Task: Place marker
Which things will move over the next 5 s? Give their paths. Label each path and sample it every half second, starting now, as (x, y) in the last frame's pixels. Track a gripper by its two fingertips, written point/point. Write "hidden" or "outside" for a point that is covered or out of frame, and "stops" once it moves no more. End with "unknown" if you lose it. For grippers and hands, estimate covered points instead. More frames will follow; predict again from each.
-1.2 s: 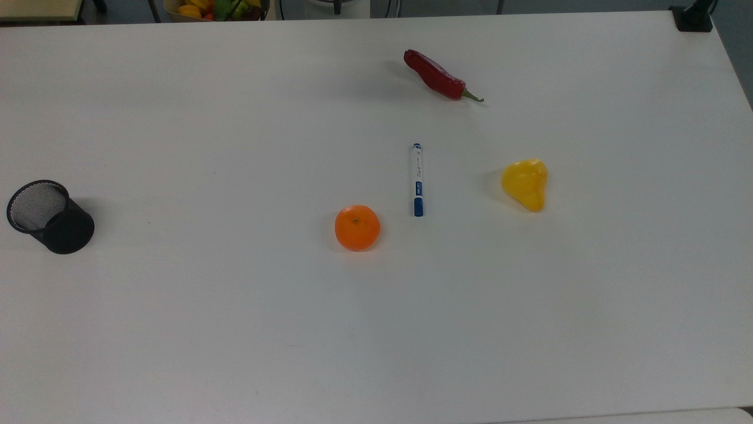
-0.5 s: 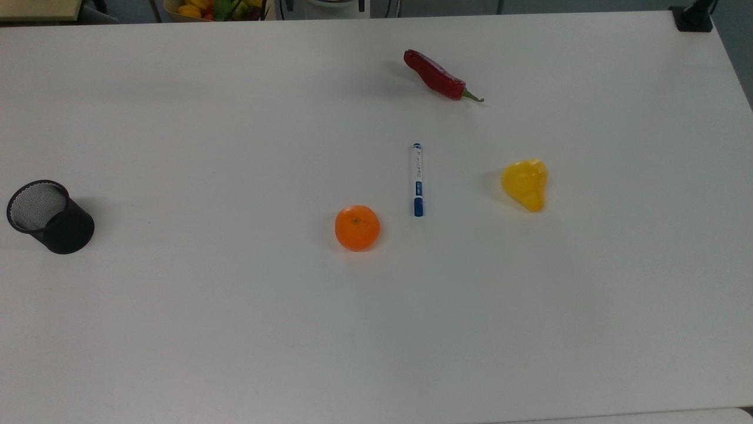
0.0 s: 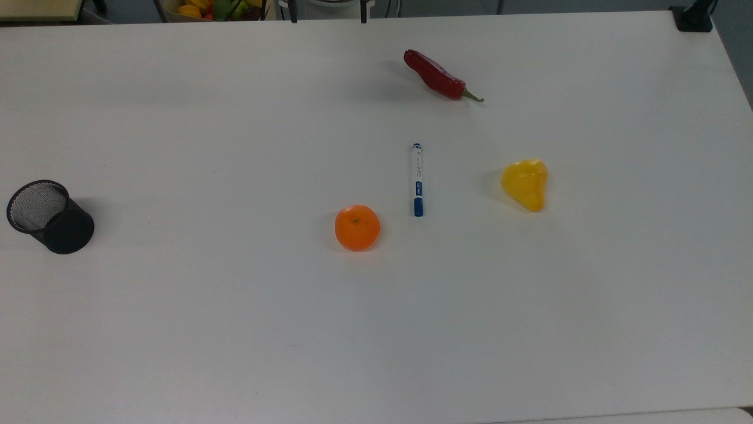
blue and white marker: (418, 180) (418, 180) (418, 180) (418, 180) (418, 180) (418, 180) (416, 180) (408, 173) (390, 132) (356, 61) (276, 30)
black two-finger gripper: (294, 22)/(364, 22) (327, 104)/(390, 101) (356, 148)/(414, 144) (365, 177)/(422, 174) (378, 187)/(430, 186) (389, 191)/(431, 189) (404, 193)/(426, 192) (403, 188)/(414, 186) (384, 147)/(397, 146) (349, 76)/(364, 77) (264, 42)/(279, 45)

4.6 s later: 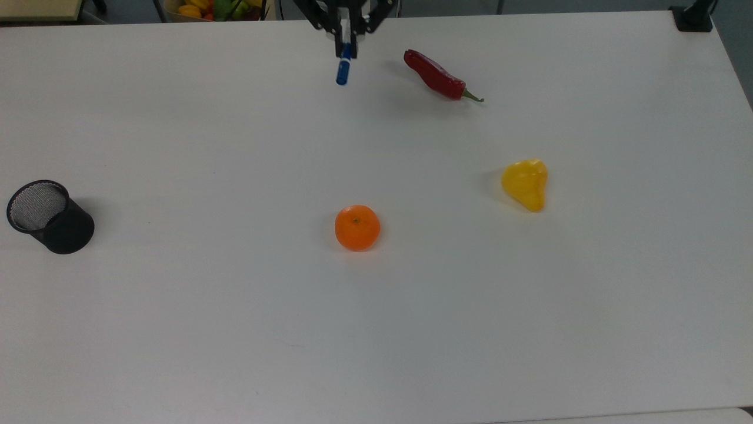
blue and white marker: (346, 41) (250, 25) (135, 37) (28, 94) (0, 152) (0, 187) (0, 201) (15, 210) (30, 219) (38, 213) (39, 210)
black two-finger gripper: (339, 57)/(354, 58) (237, 36)/(251, 40) (121, 41)/(134, 48) (23, 94)/(26, 104) (0, 151)/(0, 162) (0, 185)/(0, 196) (0, 199)/(0, 209) (8, 182)/(5, 216) (4, 146)/(2, 194) (2, 86)/(6, 138) outside

